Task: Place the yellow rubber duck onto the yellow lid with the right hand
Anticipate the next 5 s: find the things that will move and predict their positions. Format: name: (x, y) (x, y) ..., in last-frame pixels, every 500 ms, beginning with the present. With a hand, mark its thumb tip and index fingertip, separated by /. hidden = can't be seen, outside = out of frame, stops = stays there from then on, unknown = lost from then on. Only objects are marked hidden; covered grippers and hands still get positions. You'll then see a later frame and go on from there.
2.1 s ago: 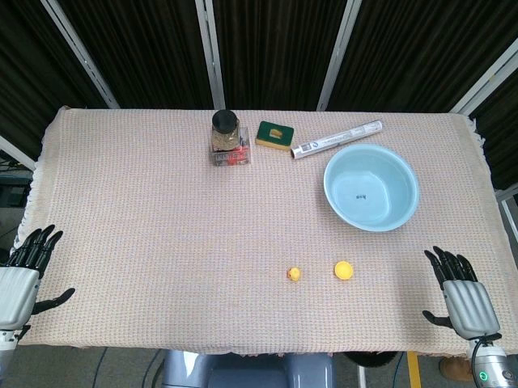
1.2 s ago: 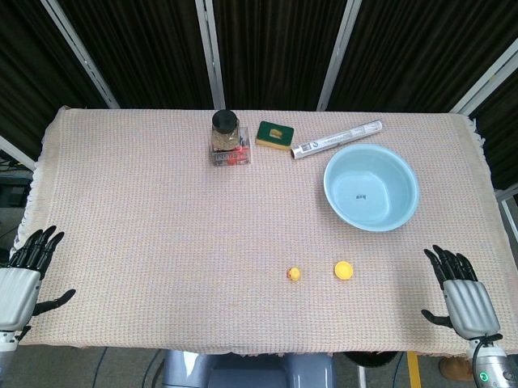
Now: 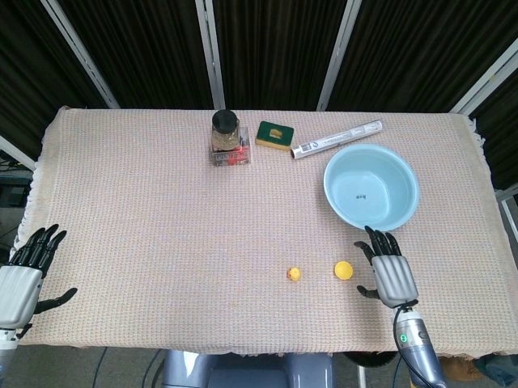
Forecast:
left robot hand: (76, 289)/(66, 231) (74, 288)/(63, 230) (70, 286)/(56, 228) (64, 283)/(48, 225) stops
right robot hand: (358, 287)/(355, 243) (347, 290)/(346, 249) (337, 290)/(335, 251) (325, 287)/(322, 248) (314, 285)/(310, 250) (306, 283)/(303, 249) (294, 280)/(292, 246) (292, 281)/(289, 252) (291, 283)/(288, 259) (292, 282)/(291, 263) (293, 281)/(292, 265)

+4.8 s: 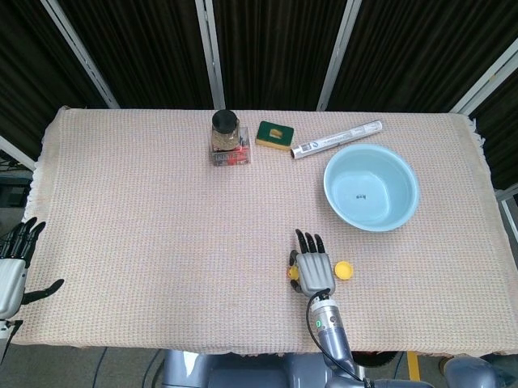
yellow rubber duck: (294, 274) (298, 271) (314, 262) (326, 262) (332, 267) (331, 270) (332, 269) (337, 264) (345, 266) stops
right robot hand: (292, 281)/(291, 264) (296, 279)/(296, 263) (312, 270)/(312, 254) (324, 271)/(324, 255) (330, 275)/(330, 259) (329, 279)/(329, 263) (329, 278)/(329, 262) (335, 273)/(335, 257) (343, 275)/(344, 259) stops

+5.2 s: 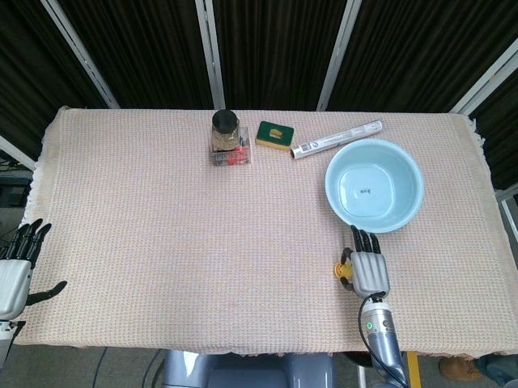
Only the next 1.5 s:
right robot hand: (342, 279)/(342, 263) (343, 280)/(344, 263) (342, 279)/(343, 262) (352, 281)/(348, 245)

